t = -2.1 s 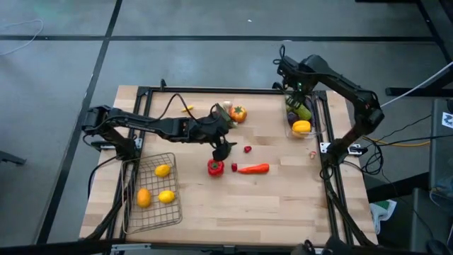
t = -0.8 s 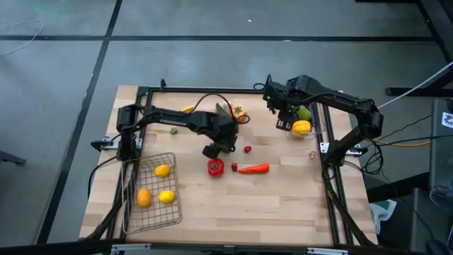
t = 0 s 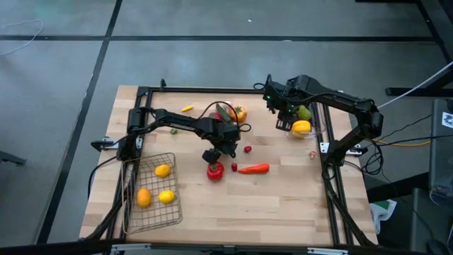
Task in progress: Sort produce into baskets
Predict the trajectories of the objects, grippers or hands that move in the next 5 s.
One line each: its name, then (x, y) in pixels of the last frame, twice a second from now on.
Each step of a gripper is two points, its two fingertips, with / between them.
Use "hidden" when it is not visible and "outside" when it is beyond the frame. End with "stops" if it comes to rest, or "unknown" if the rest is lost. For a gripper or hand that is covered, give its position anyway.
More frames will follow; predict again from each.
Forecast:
robot's left gripper: (228, 143)/(221, 154) (227, 142)/(222, 150) (215, 142)/(212, 152) (195, 151)/(195, 162) (173, 160)/(174, 172) (161, 164)/(161, 175) (158, 162)/(158, 176) (158, 162)/(159, 177) (159, 162)/(160, 177) (162, 164)/(162, 179) (166, 167)/(167, 182)
robot's right gripper: (284, 116)/(286, 109) (283, 116)/(286, 109) (282, 115)/(284, 109) (281, 115)/(283, 108) (281, 115)/(283, 108) (281, 115)/(283, 108) (281, 115)/(283, 108) (271, 128)/(272, 121) (265, 150)/(265, 143) (262, 169)/(261, 162) (257, 171)/(257, 164)

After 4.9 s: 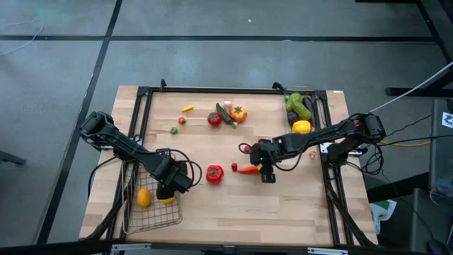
orange carrot: (254, 169) (253, 169) (255, 167) (257, 165) (260, 163) (276, 140) (296, 111) (305, 101) (305, 101) (308, 103) (309, 105)
robot's left gripper: (166, 166)/(166, 182) (167, 167)/(167, 182) (170, 169)/(170, 184) (170, 169)/(171, 185) (170, 169)/(171, 185) (170, 169)/(171, 185) (171, 169)/(171, 185) (171, 169)/(172, 185) (171, 169)/(171, 185) (172, 170)/(172, 185) (179, 158)/(178, 174)
robot's right gripper: (257, 170)/(257, 164) (256, 173)/(256, 166) (256, 170)/(256, 164) (257, 169)/(256, 164) (261, 166)/(260, 161) (271, 142)/(272, 137) (294, 110)/(296, 105) (306, 104)/(309, 101) (304, 104)/(309, 100) (302, 107)/(311, 99) (298, 109)/(310, 99)

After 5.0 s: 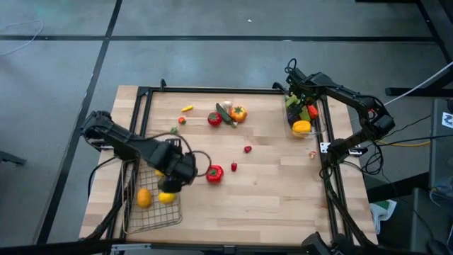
red tomato: (214, 119) (214, 119) (214, 119) (214, 119) (214, 119) (214, 119) (214, 119) (215, 119) (213, 119) (208, 118) (199, 123)
robot's left gripper: (179, 158)/(178, 174) (178, 122)/(182, 137) (185, 114)/(191, 126) (208, 102)/(217, 112) (213, 109)/(224, 115) (211, 111)/(222, 118) (208, 111)/(221, 119) (210, 114)/(222, 122) (210, 116)/(222, 124) (210, 116)/(219, 123) (197, 118)/(205, 129)

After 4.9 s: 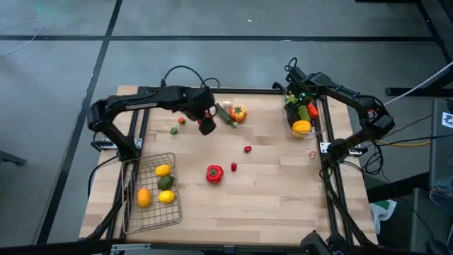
red tomato: (205, 118) (179, 144) hidden hidden hidden (161, 183) (162, 183) (162, 183) (164, 183) (167, 184) (168, 186)
robot's left gripper: (203, 116)/(210, 126) (175, 140)/(183, 151) (158, 167)/(166, 179) (160, 172)/(167, 184) (160, 172)/(167, 185) (161, 176)/(167, 189) (162, 176)/(167, 189) stops
robot's right gripper: (294, 108)/(306, 99) (288, 101)/(300, 92) (287, 99)/(300, 91) (287, 99)/(299, 90) (281, 97)/(293, 89) (273, 99)/(283, 92) (270, 98)/(279, 91) (270, 98)/(279, 91) (270, 98)/(279, 91) (268, 99)/(277, 92) (252, 109)/(258, 98)

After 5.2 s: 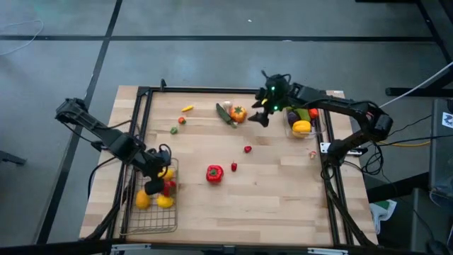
small red radish: (248, 149) (248, 149) (248, 149) hidden hidden hidden hidden hidden hidden hidden (287, 96)
robot's left gripper: (163, 173)/(166, 189) (181, 173)/(182, 188) (194, 161)/(194, 179) (199, 159)/(202, 177) stops
robot's right gripper: (248, 119)/(252, 107) (244, 145)/(243, 131) (247, 155)/(246, 138) (247, 157)/(245, 142) (247, 154)/(247, 146) (249, 149)/(249, 146) (267, 127)/(267, 123) (289, 106)/(291, 102) (291, 105)/(293, 101) (296, 102)/(299, 98) (297, 101)/(304, 95)

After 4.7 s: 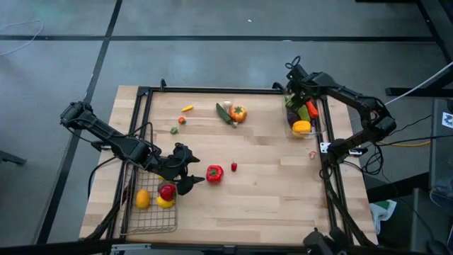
robot's right gripper: (298, 101)/(302, 96) (300, 105)/(306, 98) (299, 114)/(306, 108) (295, 140)/(300, 132) (304, 147)/(310, 140) (301, 154)/(306, 145) (306, 158)/(307, 148) (319, 158)/(319, 148) (312, 159)/(312, 149) (313, 158)/(313, 148) (316, 160)/(316, 153)

